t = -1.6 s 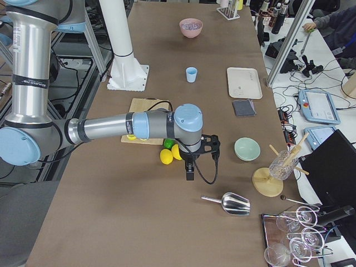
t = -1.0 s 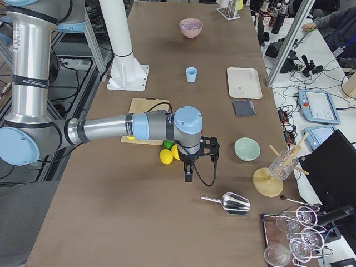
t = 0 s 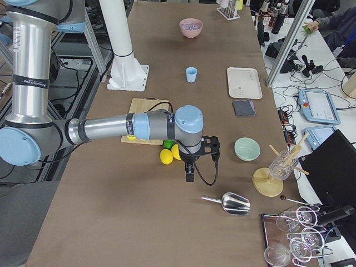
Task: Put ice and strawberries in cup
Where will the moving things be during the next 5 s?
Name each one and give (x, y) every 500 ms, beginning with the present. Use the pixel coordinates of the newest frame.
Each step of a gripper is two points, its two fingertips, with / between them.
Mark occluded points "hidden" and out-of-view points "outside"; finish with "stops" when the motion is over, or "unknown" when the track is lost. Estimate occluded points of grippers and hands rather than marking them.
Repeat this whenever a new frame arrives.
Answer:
robot's left gripper: (199, 1)/(199, 5) (197, 2)/(197, 5) (197, 3)/(197, 5) (197, 3)/(197, 6) (198, 8)/(198, 11) (195, 20)/(195, 25) (191, 26)/(190, 31) (191, 27)/(190, 32) stops

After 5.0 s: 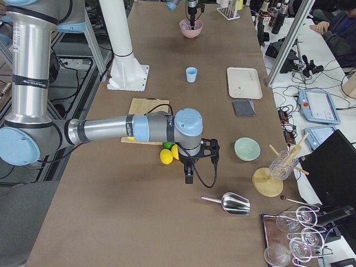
clear ice cube: (193, 28) (193, 28) (193, 28) (194, 26) (196, 19) (196, 14) hidden (202, 15) (196, 38) (192, 59) (193, 66)
robot's left gripper: (191, 29)/(191, 33) (192, 30)/(191, 33) (192, 32)/(191, 33) (193, 30)/(192, 31) (195, 22)/(194, 23) (195, 9)/(194, 10) (200, 1)/(199, 2) (203, 16)/(202, 17) (196, 42)/(196, 43) (193, 60)/(192, 61) (193, 67)/(192, 68)

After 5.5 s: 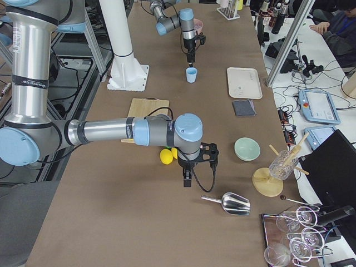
robot's left gripper: (192, 66)/(190, 70) (196, 48)/(194, 54) (200, 22)/(198, 30) (196, 16)/(194, 21) (194, 18)/(193, 23) (191, 23)/(191, 29) (190, 26)/(189, 31) (189, 28)/(188, 32) (187, 30)/(187, 33) stops
robot's right gripper: (188, 164)/(187, 183) (188, 164)/(187, 183) (187, 164)/(187, 184) (190, 169)/(190, 189) stops

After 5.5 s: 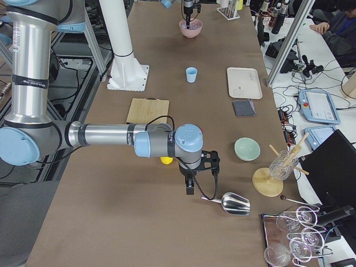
robot's left gripper: (186, 30)/(186, 32) (191, 19)/(191, 20) (200, 10)/(200, 12) (203, 23)/(203, 25) (197, 50)/(197, 52) (193, 64)/(193, 65) (191, 67)/(190, 69) (191, 66)/(190, 69) (196, 46)/(195, 52) (200, 24)/(197, 31) (195, 21)/(192, 26)

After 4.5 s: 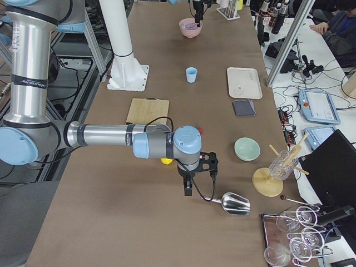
robot's left gripper: (200, 24)/(197, 30) (195, 21)/(191, 25) (190, 18)/(188, 23) (190, 20)/(188, 23) (188, 23)/(187, 26) (186, 24)/(185, 27) (185, 26)/(183, 30) (184, 27)/(183, 31) stops

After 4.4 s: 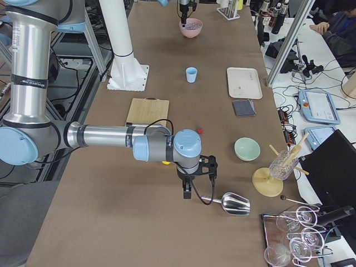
clear ice cube: (184, 27) (184, 27) (184, 27) (183, 27) hidden hidden hidden hidden (197, 45) (197, 58) hidden
robot's left gripper: (183, 27)/(182, 30) (182, 28)/(181, 31) (182, 28)/(181, 31) (182, 29)/(181, 31) (180, 30)/(180, 31) (183, 24)/(183, 25) (195, 9)/(194, 10) (208, 12)/(207, 13) (198, 39)/(198, 39) (196, 62)/(195, 63) (195, 68)/(194, 69)

